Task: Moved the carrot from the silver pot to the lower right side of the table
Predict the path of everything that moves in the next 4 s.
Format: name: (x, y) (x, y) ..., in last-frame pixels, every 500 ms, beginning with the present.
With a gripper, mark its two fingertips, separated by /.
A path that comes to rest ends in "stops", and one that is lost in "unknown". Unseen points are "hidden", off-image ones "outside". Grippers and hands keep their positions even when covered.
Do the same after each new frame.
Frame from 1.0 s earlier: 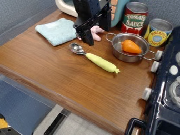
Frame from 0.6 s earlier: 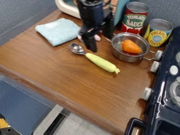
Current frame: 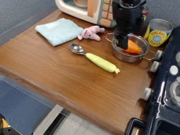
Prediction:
orange toy carrot: (130, 47) (130, 47) (131, 47) (130, 43) (128, 39) (124, 44) (109, 85) (106, 96) (106, 98)
black robot gripper: (125, 49)/(137, 36) (125, 50)/(136, 36) (123, 54)/(131, 43) (120, 51)/(129, 39) (118, 48)/(127, 35) (113, 54)/(122, 40) (97, 96)/(107, 80) (94, 106)/(105, 89) (95, 107)/(107, 89)

